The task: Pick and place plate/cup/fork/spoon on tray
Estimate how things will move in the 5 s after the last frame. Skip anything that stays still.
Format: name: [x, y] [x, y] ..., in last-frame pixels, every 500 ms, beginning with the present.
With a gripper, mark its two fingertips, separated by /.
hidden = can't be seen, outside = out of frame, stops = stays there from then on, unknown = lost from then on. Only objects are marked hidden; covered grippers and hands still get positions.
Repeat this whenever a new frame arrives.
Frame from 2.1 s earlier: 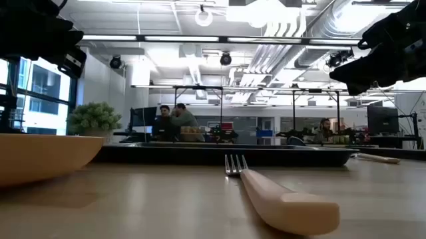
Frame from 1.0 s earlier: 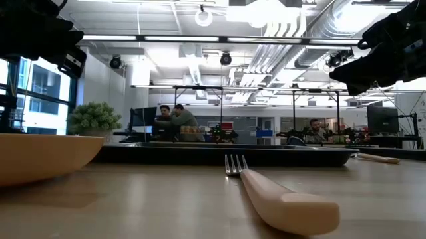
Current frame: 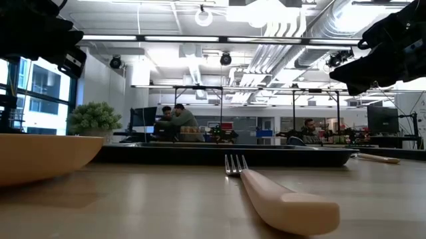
robot's left gripper: [80, 34]/[71, 27] [80, 33]/[72, 26] [81, 32]/[73, 25] [83, 33]/[75, 26] [90, 35]/[83, 28] [90, 35]/[83, 28] [91, 36]/[84, 29] [92, 38]/[86, 32] [96, 44]/[90, 38] [100, 48]/[96, 42] [103, 51]/[100, 45]
robot's right gripper: [334, 73]/[330, 76] [334, 73]/[330, 76] [334, 73]/[330, 76] [335, 73]/[330, 76] [333, 41]/[328, 47] outside outside outside outside outside outside

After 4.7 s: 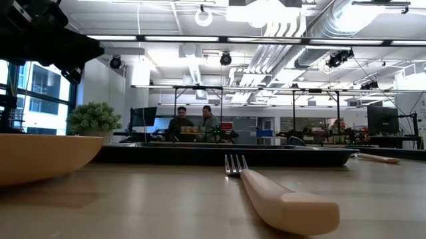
purple faceted cup: hidden hidden hidden hidden hidden hidden [418, 61] [338, 80] [312, 89] [287, 97] [281, 103]
robot's right gripper: outside outside outside outside outside outside outside [333, 41]/[333, 41] [297, 63]/[297, 63] [285, 70]/[285, 70] [281, 77]/[281, 77]

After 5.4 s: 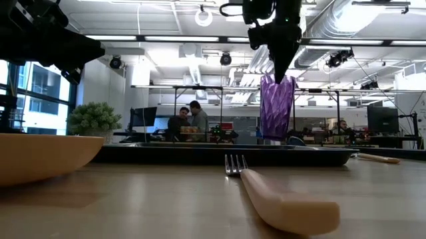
purple faceted cup: [276, 108] [276, 112] [276, 116] stops
robot's left gripper: [104, 51]/[100, 46] [104, 52]/[101, 47] [104, 53]/[101, 48] [104, 53]/[101, 48] [104, 53]/[101, 48] [104, 53]/[101, 48] [104, 53]/[99, 46] [105, 30]/[98, 20] [98, 26]/[91, 15] [76, 71]/[71, 62] [60, 95]/[54, 88]
robot's right gripper: [278, 83]/[278, 83] [277, 91]/[277, 91] [276, 95]/[276, 95] [277, 95]/[277, 95] [277, 95]/[277, 96] [277, 94]/[276, 95] [260, 65]/[261, 67] [250, 30]/[251, 35] [248, 18]/[249, 24] stops

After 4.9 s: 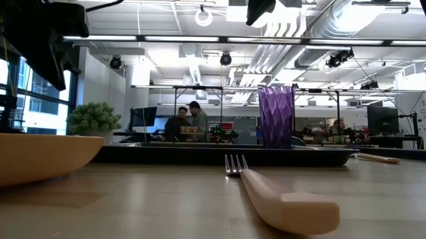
orange plate: [20, 158] [20, 158] [20, 158] [20, 158] [19, 147] [18, 140] [22, 154] [43, 135] [116, 90] [176, 80] [201, 99]
robot's left gripper: [63, 90]/[57, 83] [45, 114]/[39, 110] [25, 128]/[12, 125] [15, 142]/outside [9, 159]/outside [5, 156]/[4, 156] [7, 142]/[7, 142] [43, 118]/[43, 118] [107, 103]/[107, 103] [154, 85]/[154, 85] [174, 95]/[174, 95]

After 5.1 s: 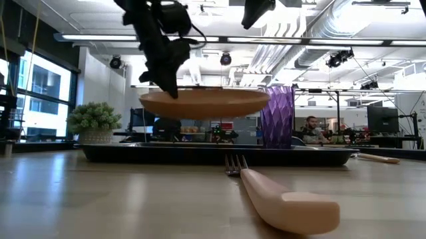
orange plate: [204, 104] [208, 123] [207, 136] [209, 136] [208, 139] [208, 142] stops
robot's left gripper: [176, 99]/[176, 99] [178, 119]/[178, 119] [180, 129]/[180, 129] [181, 128]/[182, 128] [181, 135]/[181, 135] [181, 139]/[181, 139] [180, 139]/[183, 138] [181, 130]/[184, 129] [180, 100]/[182, 99] [172, 53]/[174, 52] [155, 33]/[157, 30]
robot's right gripper: [244, 26]/[246, 29] [246, 26]/[247, 30] [246, 27]/[248, 30] [246, 27]/[248, 30] [246, 27]/[248, 30] [247, 27]/[249, 30] [247, 27]/[249, 30] [247, 27]/[249, 30] [263, 36]/[264, 39] [279, 38]/[281, 41] [297, 32]/[304, 36]

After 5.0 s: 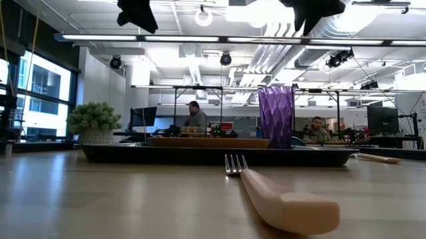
robot's right gripper: [297, 32]/[304, 36] [330, 54]/[340, 55] [358, 78]/[370, 79] [366, 113]/[378, 114] [375, 134]/[390, 134] [374, 151]/[394, 152] [367, 151]/[385, 151] [366, 156]/[384, 155] [368, 165]/[384, 164] [377, 165]/[380, 165] [378, 158]/[382, 158]

